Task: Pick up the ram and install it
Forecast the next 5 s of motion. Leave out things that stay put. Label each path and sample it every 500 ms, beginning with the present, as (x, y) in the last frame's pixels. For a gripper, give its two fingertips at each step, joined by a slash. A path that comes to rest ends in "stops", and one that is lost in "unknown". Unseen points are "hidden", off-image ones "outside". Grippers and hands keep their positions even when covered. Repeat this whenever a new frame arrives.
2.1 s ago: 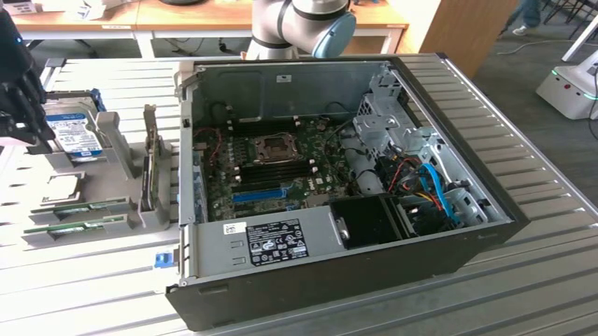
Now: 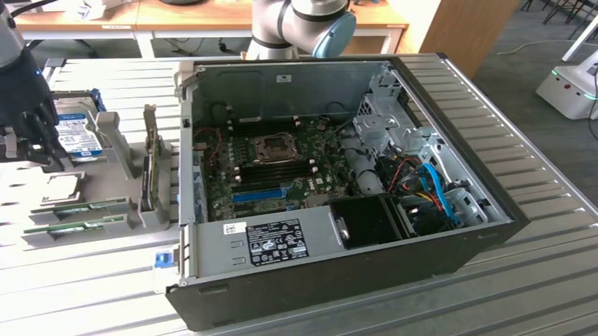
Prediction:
black robot gripper: (54, 174)/(60, 157) (53, 176)/(59, 159) (52, 178)/(58, 161) (51, 181)/(57, 164) (50, 185)/(56, 168) (49, 189)/(55, 171) (48, 193)/(54, 175) (49, 196)/(54, 178) (50, 200)/(56, 182) (52, 203)/(58, 186) (54, 207)/(59, 189)

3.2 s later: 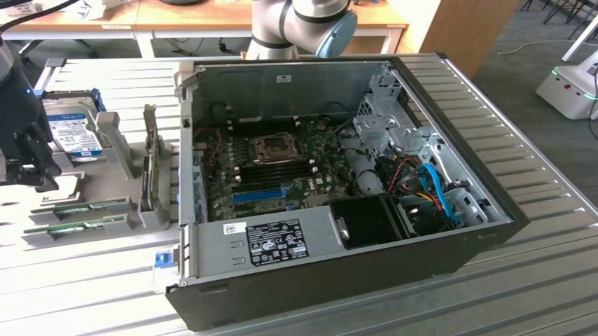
black robot gripper: (48, 194)/(53, 176) (49, 198)/(55, 180) (51, 201)/(57, 183) (53, 205)/(58, 187) (54, 208)/(60, 190) (57, 211)/(62, 194) (60, 215)/(65, 197) (63, 218)/(68, 201) (64, 221)/(69, 203) stops

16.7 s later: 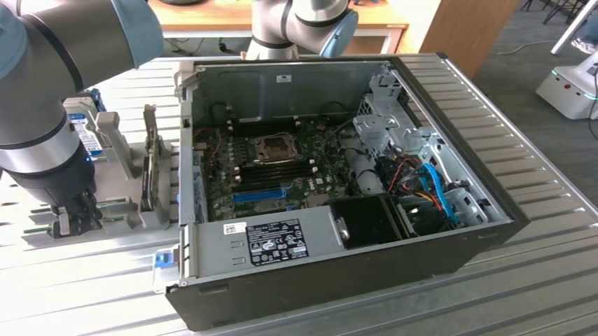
green RAM stick: (75, 227) (75, 227) (75, 228) (75, 228) (75, 227) (74, 226) (73, 225) (72, 224) (71, 223) (70, 221) (67, 217)
black robot gripper: (79, 229)/(80, 222) (79, 228)/(80, 223) (79, 228)/(80, 224) (79, 228)/(80, 224) (79, 227)/(80, 224) (79, 226)/(80, 223) (78, 224)/(79, 220) (77, 223)/(78, 220) (76, 221)/(77, 217) (74, 219)/(75, 215) (72, 216)/(73, 212)

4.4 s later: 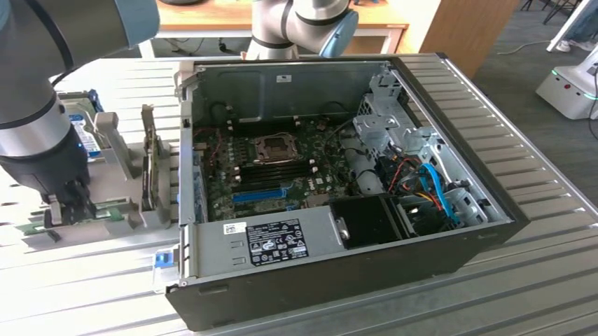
green RAM stick: (70, 221) (68, 218) (65, 214) (62, 210) (58, 205) (54, 201) (51, 196) (49, 191) (46, 186) (43, 180) (41, 176)
black robot gripper: (75, 219)/(76, 216) (72, 216)/(73, 213) (70, 212)/(71, 209) (67, 208)/(68, 204) (64, 203)/(64, 199) (61, 198)/(62, 194) (58, 193)/(59, 189) (55, 188)/(56, 184) (53, 183)/(54, 179) (50, 177)/(50, 173) (48, 174)/(49, 170)

